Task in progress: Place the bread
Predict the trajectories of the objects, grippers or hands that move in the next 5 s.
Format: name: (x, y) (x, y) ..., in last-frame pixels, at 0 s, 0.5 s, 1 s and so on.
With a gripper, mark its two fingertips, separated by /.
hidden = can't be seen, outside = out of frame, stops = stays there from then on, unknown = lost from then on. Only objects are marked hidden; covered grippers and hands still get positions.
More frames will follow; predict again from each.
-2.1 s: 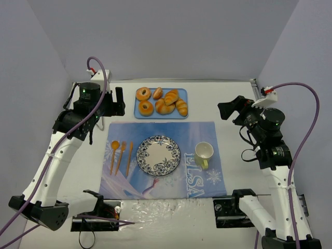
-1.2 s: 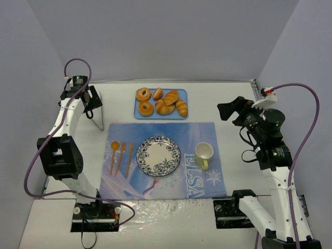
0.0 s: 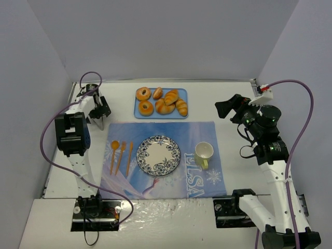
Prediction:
metal tongs: (95, 110) (95, 110) (94, 110) (95, 107) (105, 94) (126, 95) (148, 95) (163, 98) (166, 101) stops
left gripper: (89, 116)/(107, 110) (88, 117)/(106, 111) (91, 115)/(100, 112) (93, 112)/(101, 109) (101, 97)/(111, 96) (120, 96)/(129, 98) (141, 96)/(150, 100) (157, 98)/(165, 103) (160, 101)/(168, 106) stops

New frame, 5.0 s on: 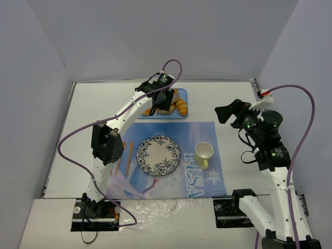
metal tongs: (168, 103) (168, 102) (168, 102) (168, 103) (167, 101) (162, 97) (148, 124) (144, 142) (144, 150) stops
striped straight croissant: (172, 97) (173, 96) (173, 96) (173, 96) (172, 95) (171, 88) (161, 110) (159, 132) (158, 141) (158, 144) (159, 146)
left gripper: (161, 102)/(170, 107) (161, 102)/(171, 106) (162, 102)/(171, 106) (161, 102)/(170, 107) (161, 102)/(169, 106) (156, 98)/(163, 103) (140, 126)/(147, 132) (134, 144)/(139, 150) (134, 151)/(139, 158) stops

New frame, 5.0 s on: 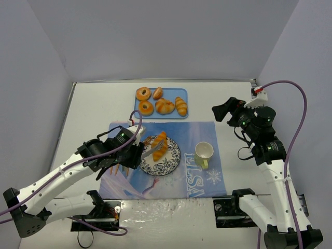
metal tongs: (145, 151) (143, 142) (146, 128) (155, 111) (156, 109) (157, 108) (158, 109) (158, 109) (156, 108) (154, 108) (147, 112)
left gripper: (133, 151)/(141, 160) (134, 142)/(142, 150) (137, 128)/(147, 135) (146, 111)/(156, 116) (148, 111)/(159, 115) (150, 110)/(161, 114) (151, 112)/(162, 115) (152, 111)/(161, 115) (151, 110)/(159, 114) (148, 109)/(157, 113) (139, 114)/(147, 118)

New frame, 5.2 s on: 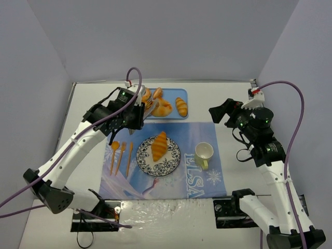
metal tongs: (143, 114) (127, 140) (123, 151) (121, 160) (122, 160) (123, 159) (122, 156) (121, 138) (110, 110) (93, 99) (91, 102)
large curved croissant: (160, 108) (149, 130) (146, 143) (144, 153) stops
left gripper: (135, 117)/(143, 121) (117, 142)/(124, 148) (114, 153)/(120, 159) (113, 162)/(119, 168) (113, 161)/(120, 168) (113, 161)/(121, 168) (111, 158)/(121, 165) (111, 140)/(122, 146) (103, 111)/(114, 113) (88, 105)/(101, 102) (85, 109)/(100, 104)

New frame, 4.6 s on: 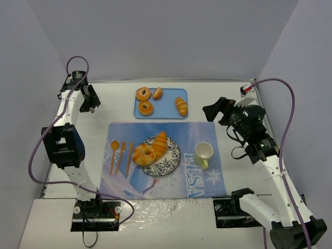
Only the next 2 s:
metal tongs: (89, 98) (92, 103) (95, 109) stops
left gripper: (84, 105)/(98, 101) (86, 110)/(101, 106) (88, 114)/(104, 109) (87, 114)/(105, 108) (101, 90)/(117, 86)

